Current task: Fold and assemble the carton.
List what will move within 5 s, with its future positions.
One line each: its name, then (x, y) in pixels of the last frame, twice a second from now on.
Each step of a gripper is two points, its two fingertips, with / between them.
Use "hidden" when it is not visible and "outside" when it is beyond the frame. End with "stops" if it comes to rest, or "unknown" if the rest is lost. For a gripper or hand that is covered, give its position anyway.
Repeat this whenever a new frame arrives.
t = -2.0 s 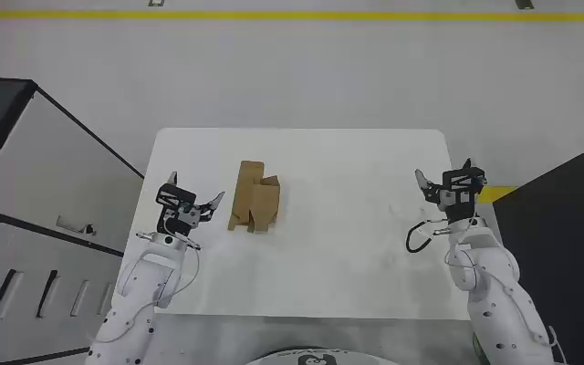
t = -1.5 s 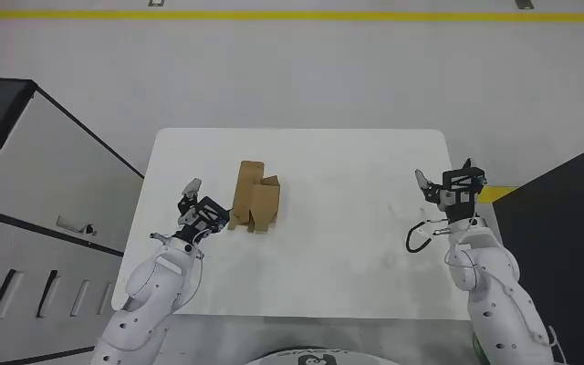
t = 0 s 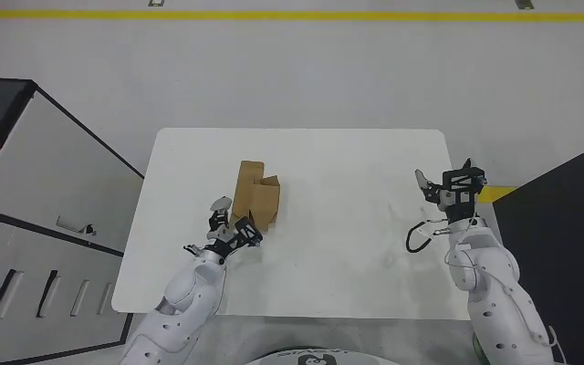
brown cardboard carton: (255, 196) (255, 196) (255, 196) (255, 195) (257, 194) (262, 193) (272, 198) (282, 208) (293, 216) (302, 225) (310, 235)
robot's left gripper: (221, 196)/(249, 229) (228, 195)/(253, 227) (239, 199)/(252, 215) (241, 202)/(250, 213) (239, 201)/(239, 201) (245, 195)/(245, 195) (251, 196)/(252, 196) (265, 205)/(266, 206) (272, 208)/(272, 208) (279, 213)/(279, 213) (290, 224)/(290, 225)
robot's right gripper: (411, 172)/(471, 163) (411, 172)/(471, 163) (411, 172)/(471, 163) (411, 172)/(471, 163) (411, 172)/(471, 163) (411, 172)/(471, 163) (410, 172)/(469, 162) (392, 203)/(430, 170) (385, 212)/(414, 178) (379, 225)/(379, 202) (370, 222)/(357, 217)

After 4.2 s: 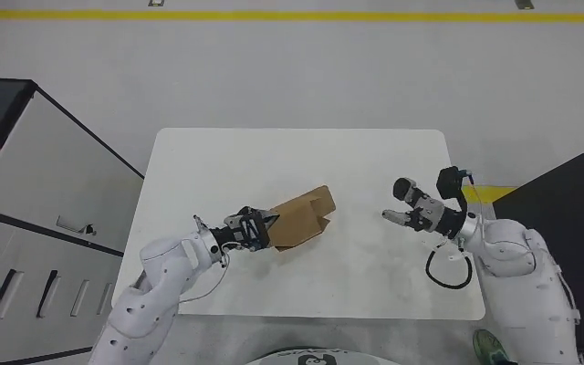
brown cardboard carton: (297, 220) (306, 229) (313, 237) (315, 239) (318, 241) (319, 238) (319, 236) (320, 239) (324, 245) (327, 247) (329, 248)
robot's left gripper: (276, 212)/(277, 212) (280, 215)/(281, 216) (292, 223)/(292, 224) (297, 226)/(297, 227) (297, 228)/(297, 229) (298, 224)/(298, 225) (299, 221)/(299, 221) (300, 224)/(300, 225) (306, 236)/(306, 237) (308, 242)/(308, 242) (309, 246)/(309, 246)
robot's right gripper: (381, 216)/(397, 184) (373, 224)/(375, 203) (372, 220)/(355, 222) (379, 208)/(349, 229) (373, 209)/(346, 234) (367, 216)/(343, 242) (362, 223)/(340, 247) (364, 219)/(343, 240) (371, 213)/(347, 232) (371, 210)/(347, 228) (370, 207)/(345, 225)

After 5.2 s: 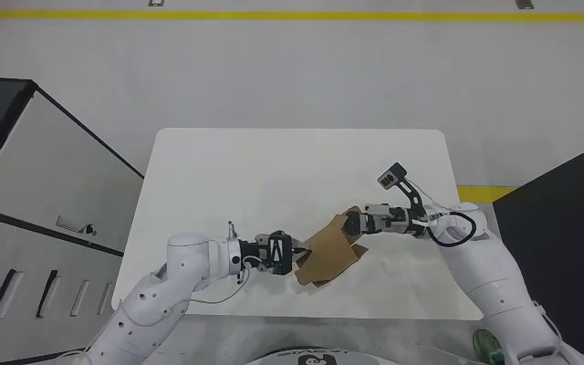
brown cardboard carton: (329, 249) (330, 250) (329, 248) (329, 247) (327, 247) (325, 248) (325, 250) (324, 253) (327, 250) (332, 245) (336, 238)
robot's left gripper: (309, 247)/(309, 247) (309, 247)/(309, 248) (308, 247)/(308, 247) (308, 248)/(308, 248) (306, 243)/(306, 243) (306, 240)/(306, 241) (305, 238)/(305, 239) (305, 242)/(305, 242) (305, 243)/(305, 244) (285, 201)/(300, 252) (272, 191)/(293, 250)
robot's right gripper: (367, 209)/(344, 226) (360, 216)/(341, 232) (365, 208)/(344, 222) (356, 211)/(339, 223) (350, 214)/(336, 226) (342, 237)/(335, 241) (336, 249)/(332, 248) (330, 256)/(327, 254) (327, 257)/(327, 257) (334, 248)/(333, 248) (338, 240)/(338, 240)

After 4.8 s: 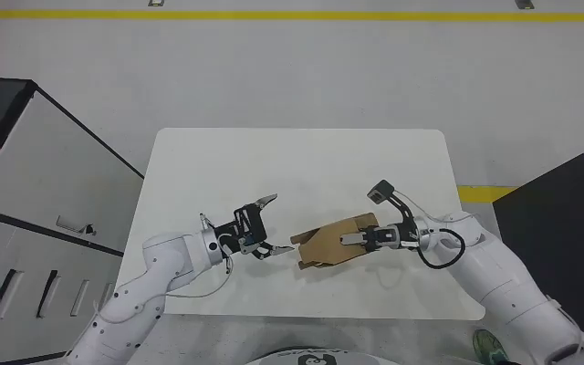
brown cardboard carton: (335, 242) (339, 233) (343, 224) (342, 219) (339, 216) (338, 214) stops
robot's left gripper: (273, 192)/(293, 251) (268, 189)/(291, 249) (271, 191)/(293, 252) (280, 198)/(294, 230) (306, 220)/(306, 221) (313, 226)/(313, 226) (309, 220)/(309, 220) (315, 222)/(315, 223) (312, 217)/(312, 218) (317, 223)/(317, 223) (318, 227)/(318, 227)
robot's right gripper: (339, 241)/(339, 241) (347, 231)/(347, 231) (351, 219)/(351, 219) (350, 217)/(349, 217) (347, 215)/(347, 215) (345, 211)/(345, 211) (345, 212)/(344, 212) (344, 209)/(344, 210) stops

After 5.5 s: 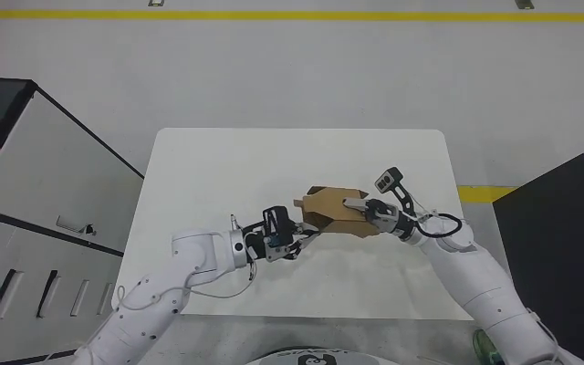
brown cardboard carton: (335, 212) (333, 212) (335, 212) (337, 220) (335, 226) (333, 231) (332, 239) (339, 232) (347, 221) (344, 219) (346, 215)
robot's left gripper: (320, 231)/(320, 232) (324, 234)/(324, 234) (319, 227)/(319, 227) (309, 219)/(309, 220) (313, 221)/(313, 222) (309, 216)/(310, 217) (309, 218)/(309, 218) (298, 207)/(298, 207) (296, 211)/(296, 212) (309, 220)/(309, 221) (303, 215)/(304, 216)
robot's right gripper: (341, 204)/(341, 204) (337, 203)/(336, 203) (341, 205)/(341, 206) (345, 215)/(345, 215) (336, 220)/(336, 221) (339, 228)/(338, 228) (338, 240)/(338, 240) (347, 231)/(347, 231) (361, 221)/(360, 221) (355, 219)/(354, 219) (360, 215)/(359, 215)

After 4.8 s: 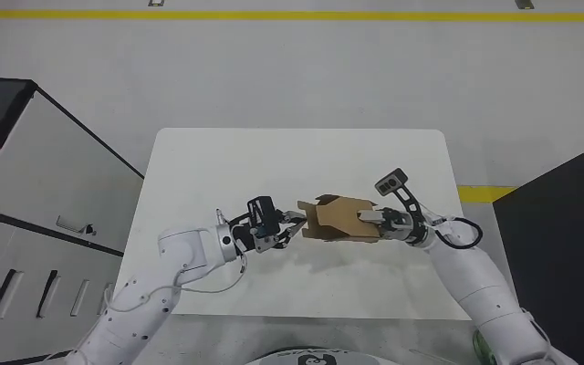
brown cardboard carton: (342, 218) (352, 210) (355, 208) (348, 209) (341, 210) (337, 211) (334, 213) (339, 213) (336, 212) (337, 214) (342, 213)
robot's left gripper: (308, 218)/(308, 219) (297, 211)/(297, 211) (292, 208)/(292, 208) (295, 213)/(295, 213) (297, 210)/(297, 211) (295, 208)/(295, 208) (299, 210)/(299, 210) (308, 212)/(308, 213) (314, 215)/(314, 215) stops
robot's right gripper: (355, 218)/(354, 218) (369, 208)/(368, 209) (374, 206)/(374, 207) (367, 207)/(366, 207) (362, 204)/(361, 204) (351, 209)/(351, 209) (346, 209)/(345, 210) (345, 204)/(344, 204) (340, 203)/(340, 204) (340, 207)/(340, 207) (348, 206)/(347, 206)

